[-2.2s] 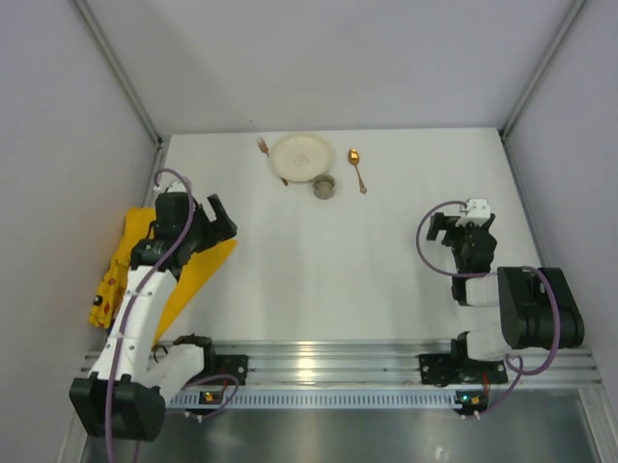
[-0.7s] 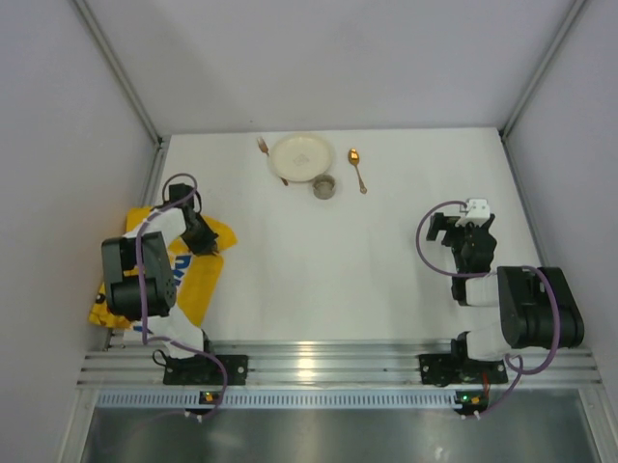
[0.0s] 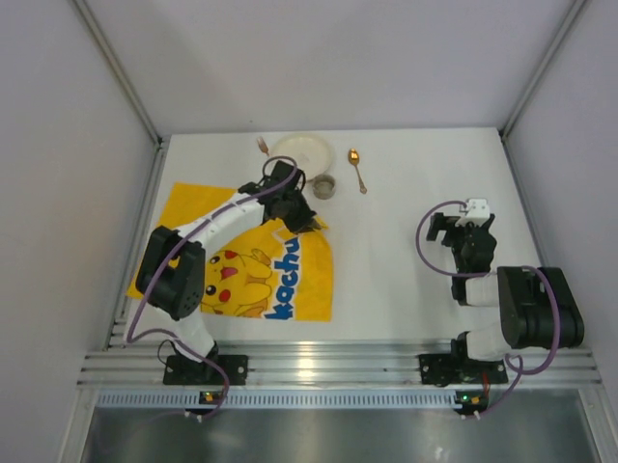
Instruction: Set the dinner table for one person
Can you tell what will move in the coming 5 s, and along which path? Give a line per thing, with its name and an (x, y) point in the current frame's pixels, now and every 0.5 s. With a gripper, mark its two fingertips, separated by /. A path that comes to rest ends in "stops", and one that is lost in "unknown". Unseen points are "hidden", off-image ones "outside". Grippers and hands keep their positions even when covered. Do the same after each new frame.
yellow Pikachu placemat: (240, 253) (265, 257) (276, 257) (277, 257) (277, 257) (277, 257) (277, 256) (278, 251) (282, 249) (286, 248) (289, 250)
robot's left gripper: (318, 227)/(318, 227) (351, 242)/(351, 242) (352, 233)/(377, 214) (266, 270)/(295, 256) (250, 290)/(280, 277) (248, 291)/(278, 280) (239, 296)/(271, 285) (239, 297)/(270, 286) (238, 298)/(269, 286) (241, 282)/(272, 270) (219, 265)/(249, 250)
robot's right gripper: (433, 215)/(467, 216) (424, 192)/(460, 187) (414, 208)/(450, 200) (397, 222)/(427, 229) (384, 230)/(413, 237) (365, 227)/(385, 242) (360, 223)/(369, 233) (357, 207)/(358, 207) (373, 201)/(400, 209) (343, 238)/(344, 238) (317, 280)/(317, 280)

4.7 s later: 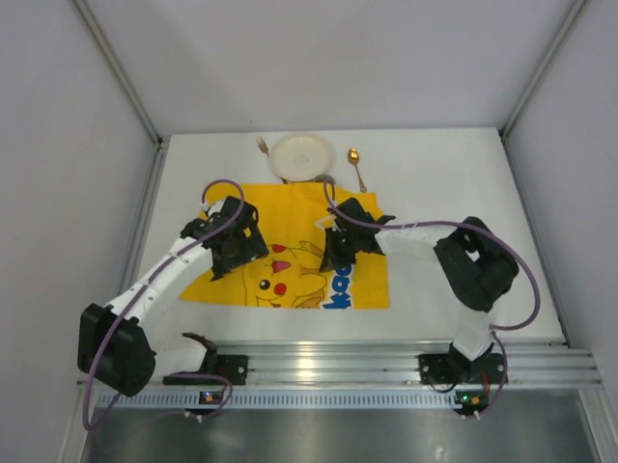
yellow Pikachu placemat: (288, 247) (289, 252) (290, 254) (290, 254) (290, 255) (293, 256) (309, 264) stops
robot's left gripper: (230, 269)/(261, 256) (216, 265)/(247, 250) (219, 269)/(249, 253) (220, 277)/(250, 262) (220, 278)/(250, 262) (220, 280)/(249, 265) (221, 280)/(251, 264) (221, 279)/(251, 263) (228, 272)/(257, 258) (229, 267)/(258, 252) (229, 264)/(259, 250)
robot's right gripper: (321, 269)/(321, 269) (335, 295)/(335, 295) (352, 297)/(352, 297) (363, 300)/(382, 299) (375, 298)/(383, 298) (378, 296)/(379, 296) (406, 298)/(407, 298) (387, 283)/(418, 285) (322, 194)/(349, 193) (337, 183)/(359, 185) (328, 181)/(347, 184)

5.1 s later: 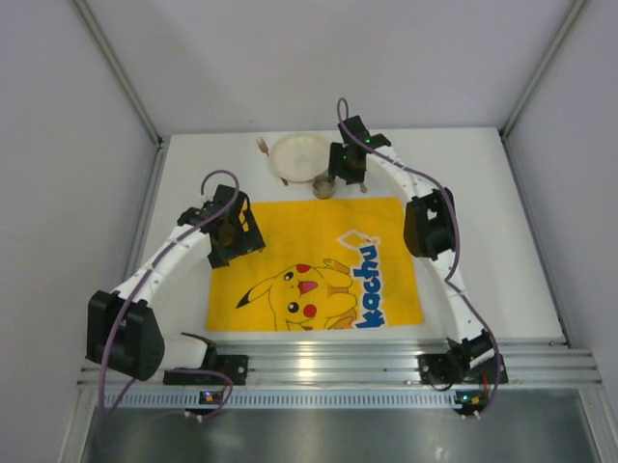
small grey cup: (323, 186) (337, 178) (368, 181) (374, 215) (377, 213) stops
cream round plate: (300, 156) (300, 156) (299, 155) (299, 155) (299, 155) (299, 154) (300, 148) (309, 164) (322, 275) (308, 278) (304, 278)
robot's left gripper: (229, 263)/(259, 250) (229, 259)/(259, 247) (234, 217)/(265, 204) (254, 172)/(279, 158) (263, 175)/(286, 161) (259, 165)/(274, 152) (273, 163)/(273, 163) (280, 153)/(281, 153) (282, 281)/(282, 281) (272, 271)/(273, 271) (251, 194)/(282, 184)
robot's right gripper: (328, 181)/(344, 183) (334, 178)/(336, 178) (389, 187)/(390, 187) (383, 213)/(384, 213) (377, 217)/(394, 221) (399, 194)/(425, 199) (427, 233)/(454, 239) (415, 220)/(446, 227) (399, 195)/(427, 202) (400, 216)/(428, 223) (403, 236)/(432, 242)

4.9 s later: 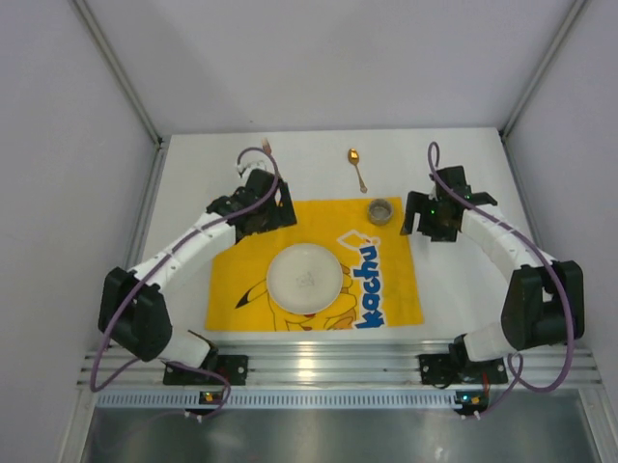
copper fork: (274, 163) (274, 163) (271, 163) (265, 164) (259, 168) (245, 178) (248, 254) (250, 275) stops
robot's left gripper: (257, 227)/(289, 219) (252, 157)/(274, 148) (263, 158)/(278, 152) (262, 163)/(268, 161) (253, 159)/(253, 159) (247, 164)/(247, 164) (246, 269)/(246, 269) (243, 272)/(250, 270) (243, 260)/(262, 253) (250, 259)/(266, 252) (251, 258)/(267, 254)
robot's right gripper: (403, 232)/(432, 238) (409, 239)/(438, 246) (412, 252)/(442, 258) (413, 248)/(443, 254) (413, 249)/(443, 255) (405, 242)/(433, 248) (393, 240)/(418, 247) (395, 249)/(422, 255) (379, 184)/(405, 189) (345, 166)/(366, 168) (347, 170)/(359, 171)

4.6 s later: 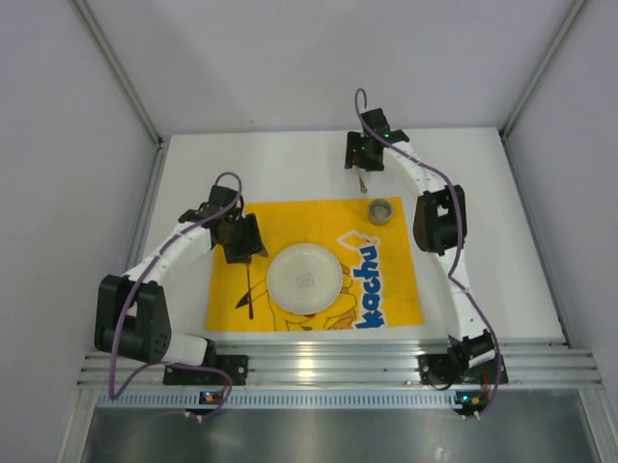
gold spoon: (357, 169) (357, 169) (357, 169) (358, 168) (362, 191) (374, 256) (368, 268) (364, 276) stops
robot's left gripper: (249, 260)/(266, 254) (250, 258)/(266, 254) (243, 258)/(259, 254) (245, 249)/(260, 245) (244, 226)/(259, 222) (242, 213)/(257, 208) (233, 218)/(249, 213) (228, 222)/(245, 218) (216, 229)/(236, 222) (207, 247)/(227, 245) (202, 227)/(226, 224)
robot's right gripper: (345, 168)/(364, 169) (348, 172)/(360, 172) (356, 171)/(357, 171) (356, 171)/(357, 171) (358, 168)/(359, 168) (376, 263)/(376, 263) (364, 274)/(364, 274) (349, 261)/(374, 261) (370, 208)/(402, 192) (410, 242)/(445, 227) (394, 241)/(428, 230)

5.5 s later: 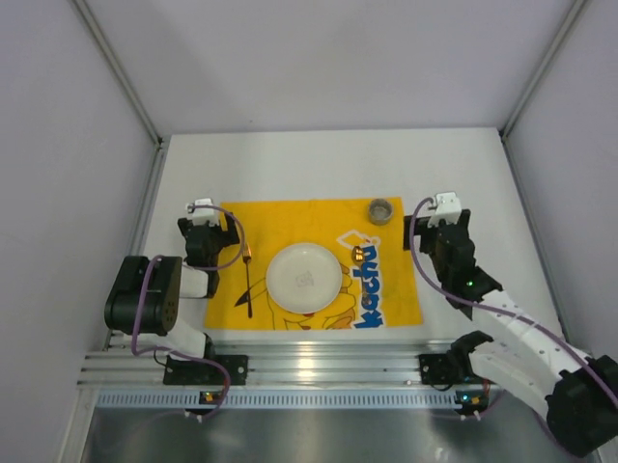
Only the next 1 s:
robot's right gripper: (409, 224)/(446, 220) (439, 220)/(473, 225) (433, 216)/(467, 218)

